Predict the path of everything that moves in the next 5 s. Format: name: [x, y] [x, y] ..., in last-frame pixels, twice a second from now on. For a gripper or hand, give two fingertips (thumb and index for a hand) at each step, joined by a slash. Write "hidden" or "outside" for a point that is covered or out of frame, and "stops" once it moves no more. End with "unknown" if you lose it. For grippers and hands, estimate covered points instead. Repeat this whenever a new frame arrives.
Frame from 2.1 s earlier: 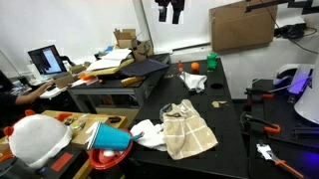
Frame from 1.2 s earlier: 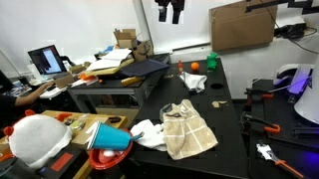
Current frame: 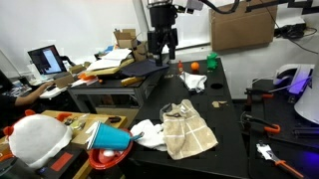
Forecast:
beige checked towel: [187, 131] [187, 131] [187, 131] [187, 131] [187, 131] [187, 131] [187, 131] [187, 130] [187, 130] [185, 128] [183, 118]
gripper: [171, 59]/[159, 65] [176, 81]/[164, 91] [186, 93]/[176, 105] [188, 92]/[184, 106] [180, 93]/[178, 108] [176, 100]/[175, 116] [179, 103]/[180, 119] [180, 101]/[181, 110] [175, 104]/[175, 105] [170, 91]/[170, 92] [180, 77]/[180, 78]

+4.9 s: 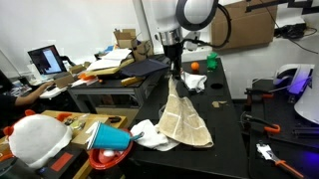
beige checked towel: [183, 119] [183, 107] [164, 79] [161, 67] [171, 62] [179, 65] [178, 67] [176, 68] [178, 71] [178, 75] [181, 84]
seated person's right hand: [48, 85]/[53, 82] [48, 85]/[53, 82] [48, 85]/[53, 82] [48, 85]/[53, 82] [48, 85]/[53, 82] [48, 85]/[53, 82] [48, 85]/[53, 82] [48, 85]/[53, 82] [47, 85]/[52, 82] [42, 85]/[47, 82] [43, 85]/[48, 82]
seated person's left hand: outside outside outside outside outside outside outside outside [8, 74]/[11, 72] [24, 83]/[28, 80] [26, 87]/[30, 85]
gripper: [178, 79]/[178, 79] [182, 67]/[182, 68] [167, 48]/[166, 48] [166, 35]/[166, 35] [178, 24]/[177, 24] [179, 26]/[179, 26] [176, 37]/[175, 37] [181, 36]/[180, 36] [184, 39]/[183, 39] [180, 47]/[179, 47] [182, 45]/[174, 49]

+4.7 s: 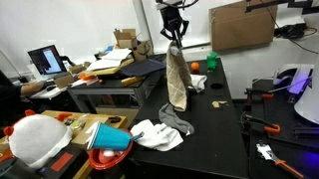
beige checked towel: [177, 76] [183, 88] [187, 98] stops
seated person's right hand: [40, 85]/[45, 83] [44, 85]/[49, 82] [48, 85]/[53, 82] stops
seated person's left hand: [29, 86]/[34, 83] [25, 88]/[29, 86] [21, 91]/[24, 89] stops
gripper: [180, 47]/[178, 48] [183, 43]/[171, 48] [182, 42]/[164, 50] [188, 51]/[172, 61] [195, 63]/[181, 73] [194, 65]/[180, 75] [197, 67]/[183, 77] [206, 71]/[192, 79] [200, 70]/[191, 78] [193, 74]/[186, 81] [192, 76]/[185, 83]

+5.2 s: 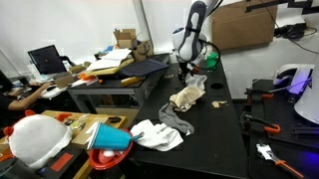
small white cloth: [195, 82] [195, 82] [195, 82] [195, 77] [195, 75] stops
seated person's left hand: [21, 92]/[24, 89] [21, 91]/[25, 89] [21, 82]/[24, 79] outside outside outside outside outside outside outside outside
gripper: [192, 76]/[185, 83] [190, 82]/[184, 89] [190, 81]/[184, 90] [192, 74]/[185, 82] [195, 67]/[188, 75] [196, 65]/[190, 73] [197, 65]/[189, 73] [194, 69]/[186, 75] [199, 58]/[190, 64] [198, 48]/[189, 53] [183, 50]/[175, 53]

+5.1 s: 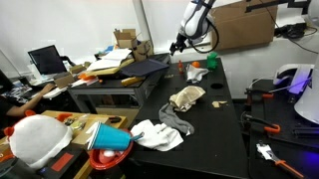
second person's hand: outside outside outside outside outside outside [298, 16]/[289, 12] [296, 18]/[287, 15] [298, 18]/[290, 16] [312, 18]/[307, 14] outside
gripper: [181, 51]/[172, 55] [179, 59]/[172, 61] [176, 59]/[170, 64] [168, 63]/[162, 69] [167, 64]/[163, 70] [169, 63]/[165, 69] [169, 63]/[165, 69] [169, 63]/[165, 69] [169, 63]/[165, 69] [169, 64]/[166, 70] [170, 68]/[165, 73]

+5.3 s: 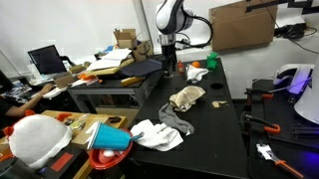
gripper: [174, 71]/[168, 76] [188, 73]/[181, 77] [205, 72]/[195, 77] [207, 73]/[195, 78] [204, 78]/[190, 82] [203, 81]/[189, 84] [197, 85]/[189, 87] [187, 83]/[185, 84] [192, 86]/[182, 88] [201, 82]/[188, 86] [200, 85]/[189, 89]

